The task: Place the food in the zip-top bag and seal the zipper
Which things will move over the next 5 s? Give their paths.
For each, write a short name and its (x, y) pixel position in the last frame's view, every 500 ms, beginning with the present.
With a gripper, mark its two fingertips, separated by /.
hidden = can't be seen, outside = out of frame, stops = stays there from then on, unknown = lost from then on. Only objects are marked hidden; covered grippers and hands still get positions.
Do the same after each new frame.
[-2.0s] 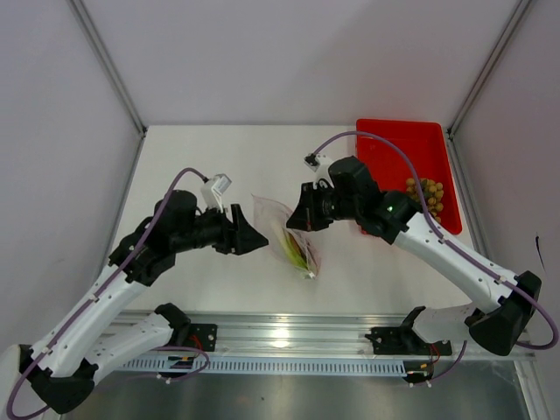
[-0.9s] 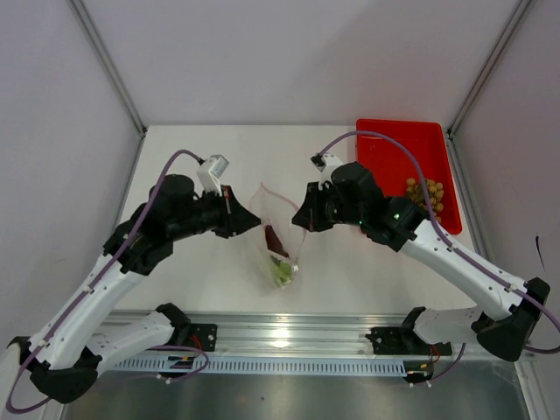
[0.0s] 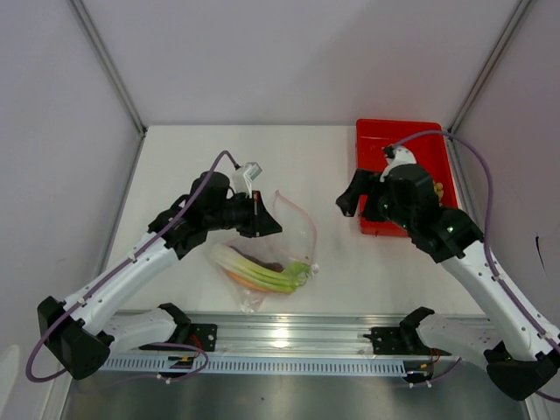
bunch of yellow-brown longans with leaves: (424, 198) (424, 198) (424, 198) (424, 198) (423, 198) (413, 179) (357, 177) (315, 204) (298, 229) (298, 235) (296, 242)
robot's right gripper: (339, 200)/(366, 203) (396, 187)/(422, 200) (406, 197)/(429, 205) (412, 199)/(426, 204) (416, 204)/(417, 204) (416, 188)/(416, 188) (369, 186)/(369, 186) (333, 223)/(333, 223) (313, 243)/(313, 243) (316, 255)/(316, 255) (310, 259)/(310, 259)

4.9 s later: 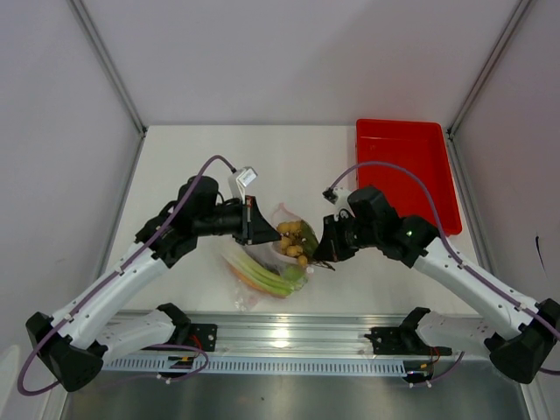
clear zip-top bag: (270, 258) (271, 257) (273, 253) (271, 259) (280, 267) (282, 265) (281, 264) (283, 252) (295, 229) (289, 237) (282, 246)
bunch of yellow-brown longans with leaves: (297, 241) (294, 243) (290, 235) (280, 241) (277, 265) (277, 262) (276, 261) (274, 257) (284, 228) (278, 245) (273, 254)
green celery stalk: (263, 274) (267, 273) (269, 268) (268, 275) (278, 284) (277, 283) (276, 281) (287, 271) (308, 249) (302, 258) (301, 263)
orange carrot: (254, 283) (257, 283) (264, 276) (269, 285) (277, 296) (277, 294) (276, 292) (287, 281) hidden hidden hidden
dark purple vegetable: (261, 262) (263, 260) (263, 256) (258, 265) (262, 274) (262, 270) (261, 269) (268, 262) (293, 241) (293, 250) (292, 256)
robot's left gripper: (281, 236)/(281, 236) (284, 238)/(284, 238) (283, 244)/(283, 244) (287, 242)/(287, 242) (286, 242)/(286, 242) (287, 241)/(287, 241) (287, 241)/(287, 241) (284, 239)/(284, 239) (267, 234)/(267, 234) (264, 229)/(264, 229) (255, 244)/(258, 245)
robot's right gripper: (315, 257)/(315, 257) (309, 255)/(309, 255) (316, 232)/(316, 232) (290, 240)/(290, 240) (287, 239)/(302, 230) (320, 262)/(336, 249) (316, 267)/(323, 261) (319, 246)/(319, 246) (315, 232)/(315, 231) (316, 225)/(316, 225) (315, 242)/(315, 242)

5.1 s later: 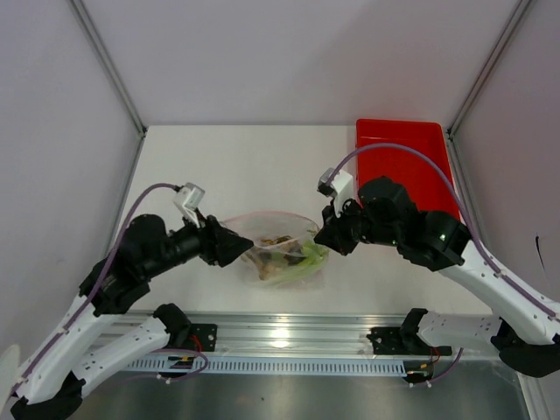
clear zip-top bag: (280, 249) (290, 250) (285, 251) (287, 254) (285, 261) (285, 263) (284, 264) (282, 263) (279, 267) stops
bunch of yellow-brown longans with leaves: (271, 256) (282, 255) (281, 255) (279, 258) (282, 269) (280, 270) (275, 267) (272, 265) (270, 273) (270, 277) (270, 278)
green celery stalk: (301, 263) (307, 267) (303, 269) (299, 272) (303, 275) (305, 274) (304, 272) (301, 271) (302, 275) stops
orange carrot: hidden (317, 270) (312, 272) (309, 276) (307, 280) (308, 279) (309, 276) hidden (306, 281) stops
dark purple vegetable: (291, 257) (298, 260) hidden hidden hidden hidden (292, 267) (289, 266) (290, 271) stops
robot's left gripper: (239, 233)/(253, 241) (244, 210)/(257, 242) (263, 200)/(272, 241) (290, 204)/(288, 248) (307, 223)/(296, 264) (303, 231)/(300, 252) (291, 249)/(291, 249) (289, 246)/(289, 246) (288, 249)/(288, 249) (286, 251)/(287, 252) (282, 230)/(286, 257)
robot's right gripper: (316, 237)/(317, 237) (307, 236)/(307, 236) (296, 243)/(297, 242) (297, 246)/(297, 245) (299, 244)/(299, 244) (302, 244)/(302, 244) (300, 245)/(309, 226) (311, 257)/(318, 240) (299, 249)/(304, 238) (299, 243)/(299, 243) (298, 242)/(298, 242)

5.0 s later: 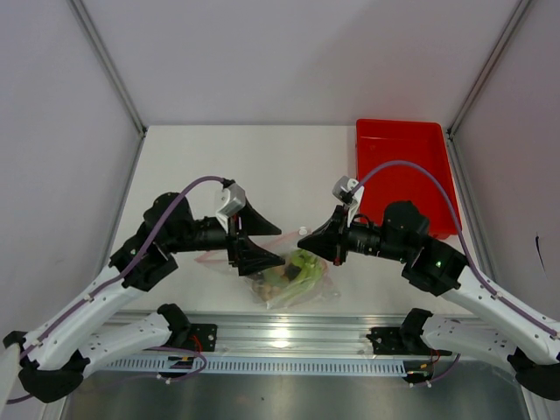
dark purple vegetable: (290, 274) (288, 274) (287, 274) (288, 273) (290, 271) (290, 271) (287, 273) (286, 274) (288, 272) (291, 265) (292, 262)
robot's left gripper: (282, 232)/(285, 259) (295, 221)/(300, 241) (303, 221)/(305, 232) (305, 229)/(305, 229) (305, 229)/(305, 229) (304, 230)/(304, 230) (303, 234)/(303, 234) (304, 237)/(304, 237) (304, 236)/(304, 236) (305, 222)/(305, 222) (300, 225)/(300, 226)
robot's right gripper: (298, 243)/(298, 243) (296, 244)/(296, 244) (296, 244)/(296, 244) (296, 243)/(296, 243) (303, 237)/(303, 237) (302, 234)/(302, 234) (304, 241)/(307, 233) (300, 251)/(301, 249) (296, 248)/(296, 248) (303, 222)/(303, 222) (303, 222)/(303, 222)

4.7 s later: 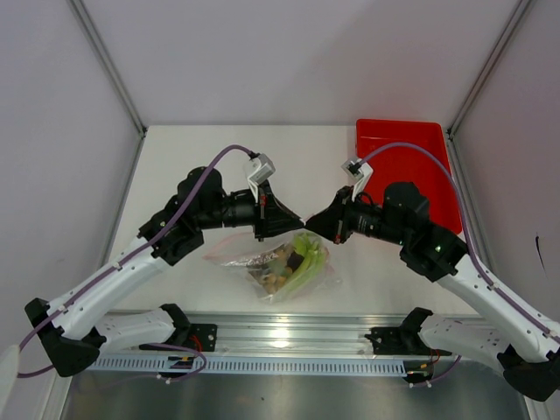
clear zip-top bag: (279, 262) (279, 262) (278, 264) (278, 267) (279, 269) (280, 268) (282, 265) (282, 264) (281, 269) (281, 273) (281, 274)
green celery stalk: (304, 267) (303, 266) (303, 269) (303, 273) (303, 274) (304, 273) (306, 269) (307, 268) (307, 272) (308, 277) (307, 278)
dark purple vegetable: (292, 262) (292, 262) (292, 264) (291, 267) (292, 268) (293, 267) (296, 263) (298, 263) (298, 267) (297, 271) (296, 274)
robot's left gripper: (303, 223)/(304, 224) (293, 227)/(293, 228) (286, 237)/(286, 237) (286, 241)/(286, 241) (286, 243)/(286, 243) (287, 242)/(287, 242) (284, 240)/(285, 240) (280, 243)/(280, 243) (277, 248)/(277, 249) stops
robot's right gripper: (304, 221)/(304, 221) (303, 221)/(303, 221) (304, 224)/(312, 214) (298, 232)/(306, 218) (291, 245)/(293, 240) (292, 242)/(292, 242) (302, 228)/(302, 228) (308, 224)/(308, 224) (297, 242)/(305, 229) (284, 250)/(288, 238) (283, 251)/(284, 248)

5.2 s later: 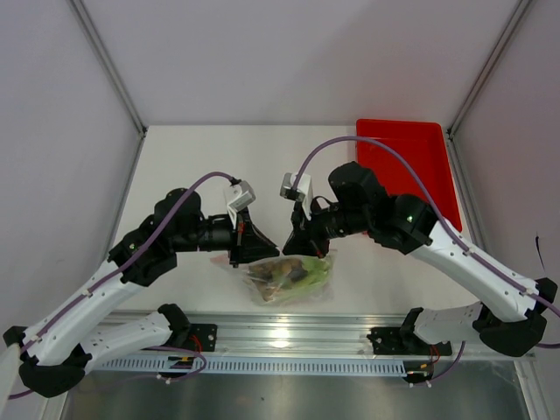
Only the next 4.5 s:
clear zip-top bag: (281, 274) (283, 273) (286, 270) (286, 270) (284, 268) (280, 263) (267, 239) (260, 209) (262, 200) (263, 195)
bunch of yellow-brown longans with leaves: (272, 276) (272, 273) (274, 272) (269, 273) (266, 272) (264, 267) (257, 241) (250, 207) (251, 195) (251, 189)
green celery stalk: (306, 278) (305, 278) (310, 275) (306, 277) (303, 277) (298, 272) (283, 254) (273, 224) (270, 213) (269, 208)
orange carrot: hidden hidden hidden hidden hidden hidden (289, 266) (278, 237) (275, 228) (273, 223)
dark purple vegetable: (295, 274) (296, 271) (301, 267) (297, 268) (293, 268) (290, 263) (273, 245) (263, 220) hidden hidden
robot's left gripper: (279, 251)/(279, 251) (276, 246)/(276, 247) (266, 249)/(266, 249) (245, 249)/(245, 249) (228, 247)/(229, 248) (211, 235)/(234, 252) (174, 226)/(202, 236) (185, 223)/(214, 232) (190, 223)/(218, 231) (193, 225)/(221, 232)
robot's right gripper: (284, 250)/(284, 250) (288, 240)/(288, 240) (297, 234)/(297, 234) (300, 233)/(300, 233) (296, 233)/(296, 233) (288, 230)/(288, 230) (278, 185)/(278, 185) (265, 153)/(265, 153) (273, 153)/(273, 153) (264, 155)/(282, 156)

